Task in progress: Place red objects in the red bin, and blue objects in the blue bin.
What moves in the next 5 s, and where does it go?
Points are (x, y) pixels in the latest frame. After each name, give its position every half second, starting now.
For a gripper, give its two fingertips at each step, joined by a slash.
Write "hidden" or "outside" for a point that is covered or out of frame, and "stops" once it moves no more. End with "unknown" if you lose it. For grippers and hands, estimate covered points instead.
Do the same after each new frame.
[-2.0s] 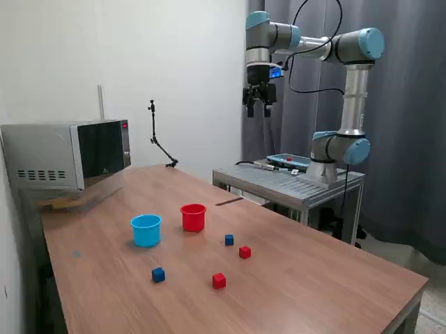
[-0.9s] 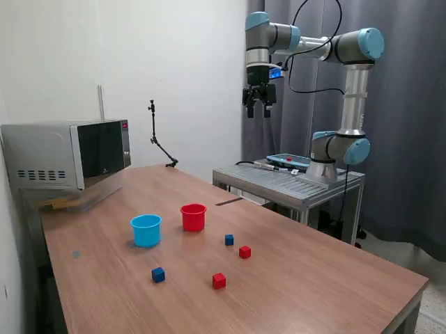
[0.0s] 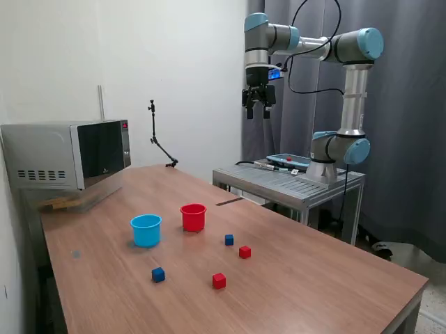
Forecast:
gripper: (251, 119)/(267, 118) (251, 119)/(266, 118) (251, 119)/(266, 118) (251, 119)/(266, 118) (250, 120)/(265, 119) (242, 133)/(258, 131) (248, 164)/(265, 165) (253, 186)/(268, 192) (253, 212)/(269, 221) (240, 217)/(250, 229) (231, 219)/(236, 231)

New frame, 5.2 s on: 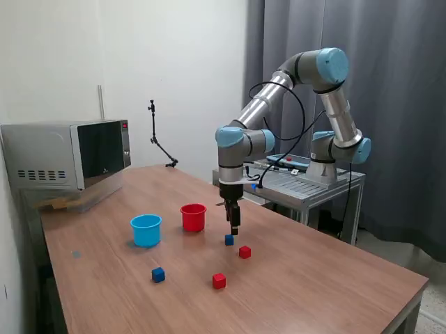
blue cube: (229, 240) (229, 240) (229, 240) (229, 240) (229, 240) (229, 240) (227, 239) (208, 219) (186, 209) (167, 204) (153, 204)
gripper: (230, 221)/(235, 234) (230, 230)/(235, 244) (232, 232)/(237, 245) (231, 231)/(236, 245) (231, 232)/(236, 245) (233, 241)/(233, 241) (233, 241)/(233, 241) (213, 223)/(213, 223) (180, 195)/(180, 195) (167, 202)/(167, 202) (155, 207)/(155, 207)

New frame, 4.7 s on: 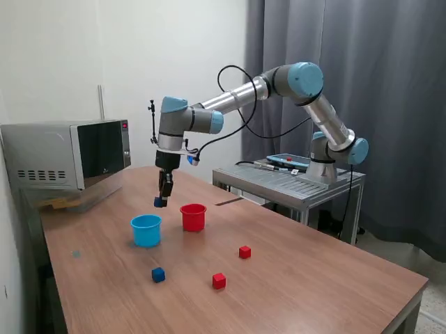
blue cube: (159, 202) (152, 206) (149, 210) (148, 214) hidden hidden hidden hidden hidden hidden hidden
gripper: (162, 204)/(162, 204) (152, 210)/(152, 210) (149, 214)/(149, 214) (151, 216)/(151, 216) (150, 211)/(152, 216) (153, 207)/(157, 217) (173, 212)/(186, 223) (167, 230)/(182, 242) (163, 250)/(179, 263) (163, 261)/(180, 272) (160, 263)/(176, 275)

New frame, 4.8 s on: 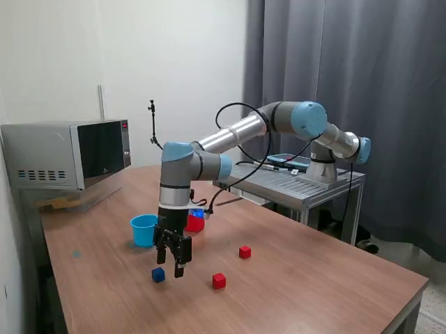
blue cube: (158, 275) (158, 275) (158, 275) (158, 275) (158, 275) (158, 275) (158, 275) (154, 265) (150, 233) (155, 211) (155, 207)
gripper: (162, 264)/(179, 276) (155, 262)/(170, 274) (153, 265)/(168, 279) (152, 264)/(166, 278) (152, 264)/(166, 278) (151, 263)/(165, 277) (157, 275)/(157, 275) (156, 272)/(156, 272) (147, 232)/(147, 232) (153, 208)/(153, 208) (158, 208)/(158, 208)

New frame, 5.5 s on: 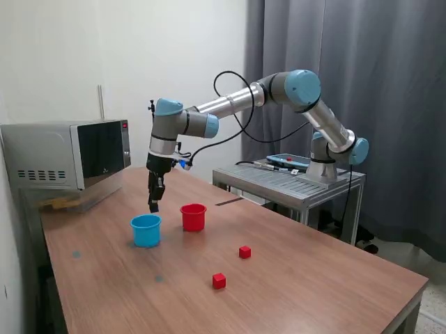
blue cube: (154, 207) (150, 213) (148, 217) (148, 221) hidden hidden hidden hidden hidden hidden hidden
gripper: (152, 207)/(152, 207) (148, 212)/(148, 212) (146, 216)/(146, 216) (145, 216)/(145, 216) (147, 205)/(151, 217) (192, 201)/(204, 214) (220, 220)/(235, 236) (222, 250)/(231, 270) (224, 262)/(234, 283) (225, 266)/(241, 287) (220, 265)/(237, 286)

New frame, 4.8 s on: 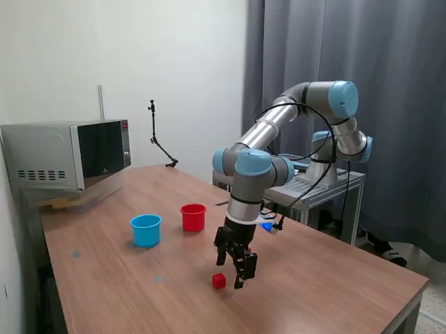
red cube: (219, 281) (219, 281) (219, 281) (219, 281) (219, 281) (219, 281) (208, 249) (198, 217) (194, 201) (194, 197) (197, 194)
gripper: (222, 266)/(239, 286) (218, 264)/(234, 284) (212, 264)/(225, 284) (216, 266)/(229, 288) (218, 267)/(232, 289) (222, 281)/(222, 281) (217, 270)/(217, 270) (193, 204)/(193, 204) (195, 204)/(195, 204) (194, 199)/(194, 199) (199, 195)/(199, 195)

